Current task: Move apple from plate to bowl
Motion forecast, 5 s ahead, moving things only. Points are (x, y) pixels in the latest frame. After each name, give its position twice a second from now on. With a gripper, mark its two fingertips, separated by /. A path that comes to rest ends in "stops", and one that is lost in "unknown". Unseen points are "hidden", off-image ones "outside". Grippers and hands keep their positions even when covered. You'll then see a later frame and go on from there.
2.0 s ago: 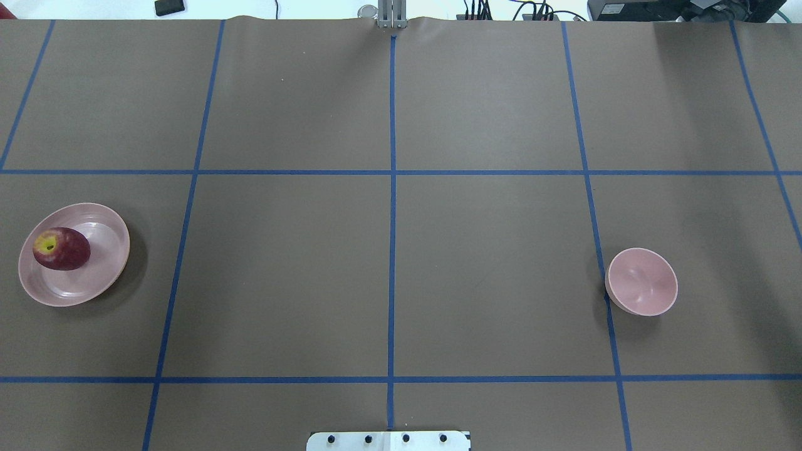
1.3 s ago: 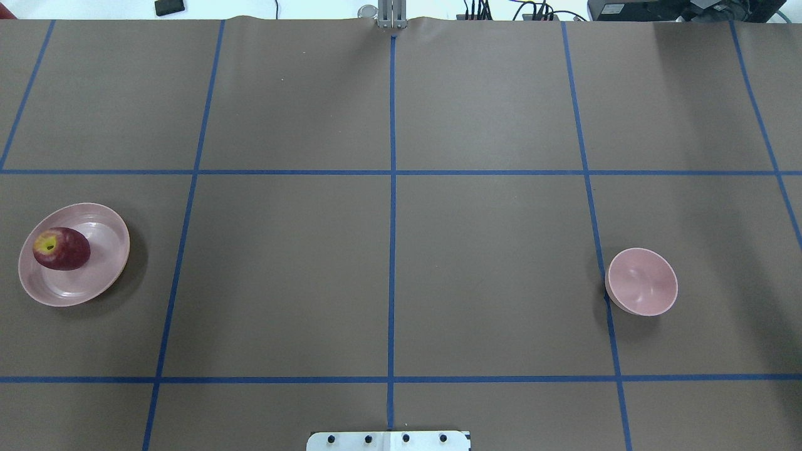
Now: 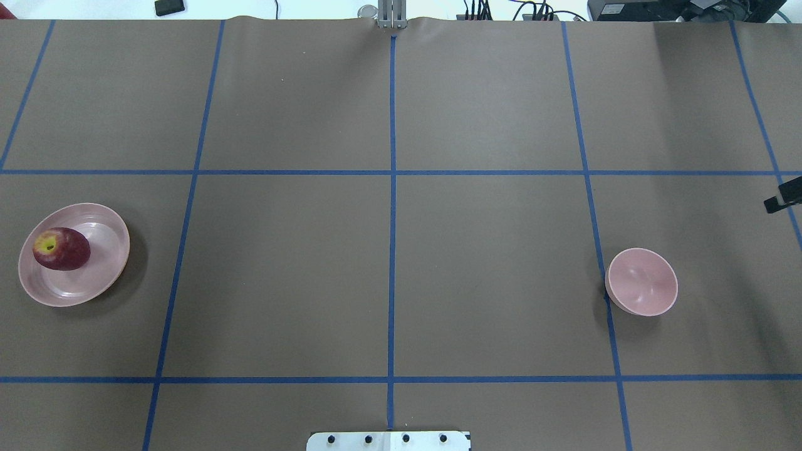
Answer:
small pink bowl: (642, 282) (642, 282) (642, 282) (642, 282) (642, 282) (635, 278) (597, 248) (478, 165) (412, 125) (386, 144) (388, 150)
robot's right gripper: (773, 206)/outside (693, 221)/(737, 225) (654, 249)/(698, 248) (646, 265)/(689, 262) (646, 276)/(681, 272) (655, 281)/(658, 281) (615, 247)/(617, 247) (502, 166)/(504, 167) (442, 133)/(443, 134) (415, 148)/(417, 148) (414, 151)/(428, 153)

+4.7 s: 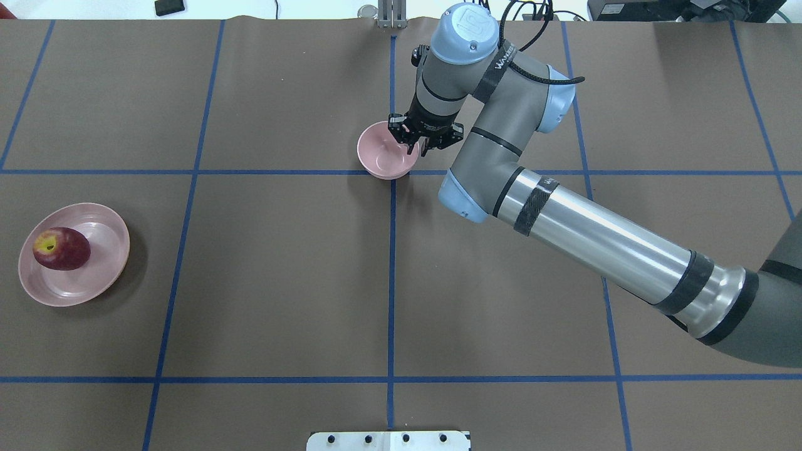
red apple: (61, 248) (61, 248) (61, 248) (61, 248) (61, 248) (61, 248) (61, 248) (62, 248) (63, 248) (75, 247) (128, 230)
robot's left gripper: outside outside outside outside/(45, 223) (2, 225)/(53, 227) (3, 225)/(53, 227) (5, 229)/(56, 231) (34, 238)/(82, 240) (40, 243)/(86, 245) (45, 245)/(85, 246) (98, 229)/(137, 227)
robot's right gripper: (414, 150)/(421, 151) (416, 144)/(444, 149) (533, 112)/(577, 127) (687, 188)/(735, 192) (737, 224)/(788, 225) (726, 239)/(775, 239) (725, 241)/(772, 243) (716, 247)/(763, 247) (710, 251)/(758, 250) stops

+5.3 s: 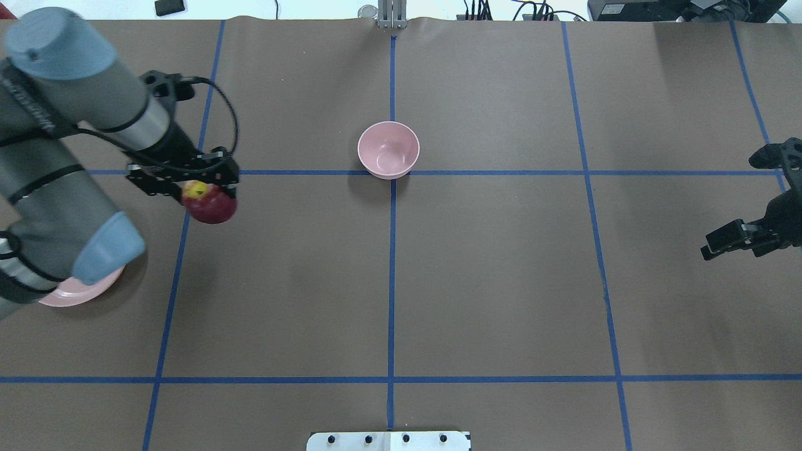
red apple: (209, 200) (349, 169) (399, 147) stops
robot's left gripper: (181, 199)/(224, 194) (326, 170)/(367, 162) (378, 148)/(417, 139) (372, 143)/(410, 136) (372, 142)/(409, 136) (372, 142)/(416, 135) (340, 148)/(386, 139) (157, 169)/(208, 173) outside outside outside
robot's right gripper: (706, 255)/(753, 251) (701, 259)/(749, 255) (701, 259)/(749, 254) (699, 261)/(747, 255) (698, 261)/(746, 256) (698, 261)/(745, 255) (697, 260)/(745, 254) (703, 251)/(752, 246) (723, 242)/(773, 240) (779, 237)/outside outside

